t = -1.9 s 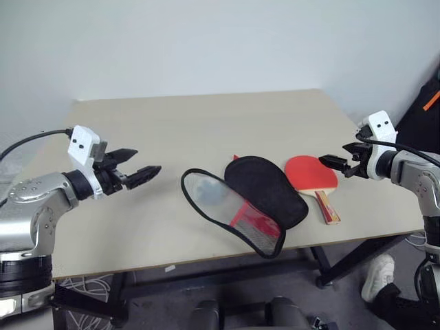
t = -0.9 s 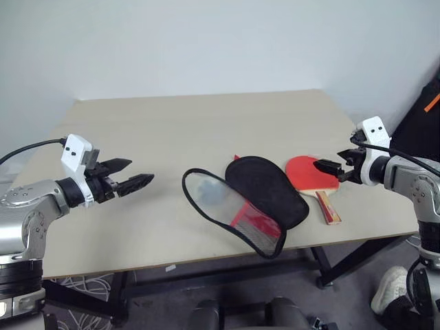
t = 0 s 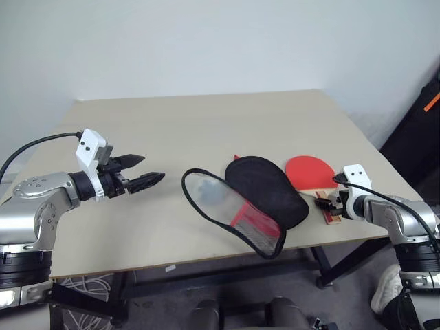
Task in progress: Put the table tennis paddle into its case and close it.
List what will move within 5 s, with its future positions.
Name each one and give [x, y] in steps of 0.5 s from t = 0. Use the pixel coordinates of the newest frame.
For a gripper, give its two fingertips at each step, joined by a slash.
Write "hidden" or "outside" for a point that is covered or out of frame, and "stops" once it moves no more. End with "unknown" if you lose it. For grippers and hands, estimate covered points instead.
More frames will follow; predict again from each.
red table tennis paddle: [313, 183] [313, 183] [280, 159] [262, 165] [262, 182] [262, 185] [262, 185] [262, 185] [265, 185] [267, 185] [270, 185]
red and black paddle case: [246, 204] [246, 204] [246, 204] [247, 203] [249, 200] [250, 200] [250, 200] [252, 198] [268, 187] [273, 188] [275, 191]
left gripper: [145, 158]/[165, 174] [145, 157]/[166, 173] [146, 156]/[167, 172] [146, 157]/[167, 172] [146, 158]/[167, 174] [147, 159]/[168, 174] [151, 168]/[171, 183] [198, 179]/[203, 185] [251, 168]/[252, 171] [270, 194]/[271, 197] [275, 226]/[277, 229]
right gripper: [314, 201]/[334, 193] [318, 201]/[327, 197] [288, 181]/[297, 178] [275, 187]/[284, 183] [277, 201]/[284, 196] [274, 203]/[285, 197] [276, 181]/[295, 171] [306, 109]/[316, 106] [312, 175]/[324, 156] [306, 198]/[317, 173] [298, 199]/[311, 174]

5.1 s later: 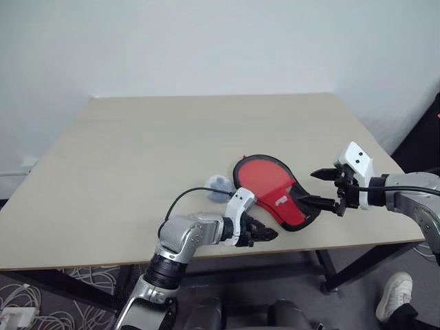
red table tennis paddle: [270, 186] [271, 186] [269, 188] [267, 189] [263, 192] [255, 207] [255, 220] [252, 221] stops
red and black paddle case: [275, 192] [275, 192] [274, 194] [272, 194] [267, 198] [258, 215] [257, 230] stops
blue and white plush zipper charm: [219, 188] [223, 187] [223, 188] [222, 188] [218, 186] [204, 191] [201, 192] [201, 191] [199, 190] [200, 194] [201, 195]
left gripper: [276, 232]/[278, 235] [283, 219]/[284, 222] [285, 212]/[286, 214] [274, 215]/[274, 218] [265, 219]/[265, 222] [247, 237]/[247, 241] [247, 255]/[247, 259] [231, 233]/[231, 236] [193, 164]/[193, 167] [191, 184]/[192, 187] [196, 184]/[197, 186]
right gripper: [297, 199]/[310, 175] [293, 197]/[307, 174] [288, 194]/[303, 171] [287, 191]/[303, 168] [284, 191]/[299, 167] [280, 194]/[293, 170] [276, 195]/[289, 171] [266, 192]/[279, 171] [247, 186]/[258, 173] [232, 194]/[234, 192] [233, 206]/[236, 204]

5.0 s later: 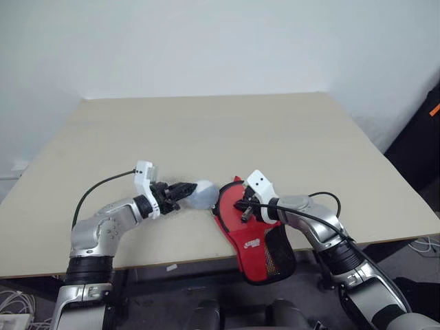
blue and white plush zipper charm: [201, 195] [199, 192] [199, 194] [198, 193] [197, 183] [208, 172] [222, 165] [241, 171] [233, 174] [227, 183] [227, 184]
left gripper: [196, 184]/[197, 186] [177, 174]/[194, 174] [193, 187]/[204, 188] [199, 190]/[204, 192] [198, 179]/[204, 181] [211, 165]/[216, 168] [229, 154]/[233, 157] [255, 155]/[259, 158] [240, 160]/[245, 163] [229, 174]/[233, 178] [227, 177]/[231, 180]

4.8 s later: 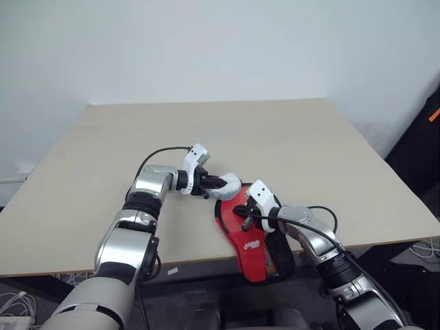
blue and white plush zipper charm: [224, 186] [231, 181] [238, 175] [245, 167] [255, 161] [257, 166] [259, 171] [263, 169] [261, 169] [260, 168] [251, 163]
left gripper: [223, 179]/[228, 183] [232, 173]/[236, 176] [240, 166]/[244, 169] [246, 158]/[250, 161] [256, 152]/[261, 155] [249, 157]/[256, 164] [241, 161]/[251, 173] [237, 168]/[244, 177] [239, 188]/[240, 191] [245, 198]/[246, 200] [244, 201]/[245, 204]
right gripper: [232, 210]/[235, 208] [235, 210]/[237, 208] [237, 211]/[239, 209] [237, 211]/[240, 209] [236, 212]/[239, 210] [235, 212]/[238, 210] [233, 212]/[236, 210] [242, 195]/[251, 186] [258, 169]/[274, 152] [254, 176]/[267, 159] [256, 172]/[263, 160]

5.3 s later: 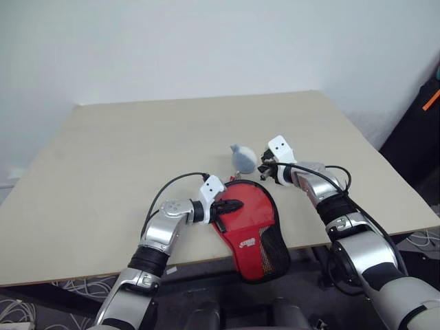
blue and white plush zipper charm: [244, 159] [244, 158] [241, 159] [236, 161] [234, 162] [233, 160] [230, 161] [239, 161] [255, 159] [281, 174] [303, 189]
left gripper: [243, 203]/[243, 205] [242, 203]/[243, 205] [239, 204]/[240, 207] [236, 206]/[237, 208] [235, 207]/[235, 209] [234, 207]/[235, 209] [234, 206]/[235, 209] [235, 205]/[235, 208] [235, 204]/[236, 207] [239, 204]/[240, 207] [241, 204]/[242, 206]
right gripper: [258, 168]/[261, 159] [250, 155]/[255, 143] [237, 146]/[244, 130] [235, 164]/[239, 150] [232, 167]/[235, 153] [229, 170]/[231, 156] [227, 166]/[229, 158] [238, 162]/[241, 157] [257, 159]/[260, 155] [287, 178]/[290, 174] [312, 196]/[315, 192]

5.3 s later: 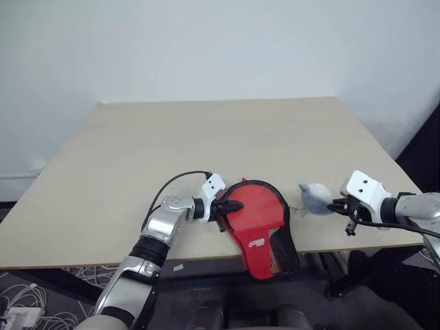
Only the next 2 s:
blue and white plush zipper charm: [317, 198] [318, 224] hidden hidden hidden
left gripper: [243, 204]/[243, 206] [247, 202]/[247, 204] [247, 199]/[250, 205] [244, 195]/[250, 206] [241, 190]/[250, 207]
right gripper: [327, 207]/[329, 203] [332, 236]/[334, 229] [328, 245]/[330, 232] [318, 239]/[319, 217] [307, 233]/[309, 203]

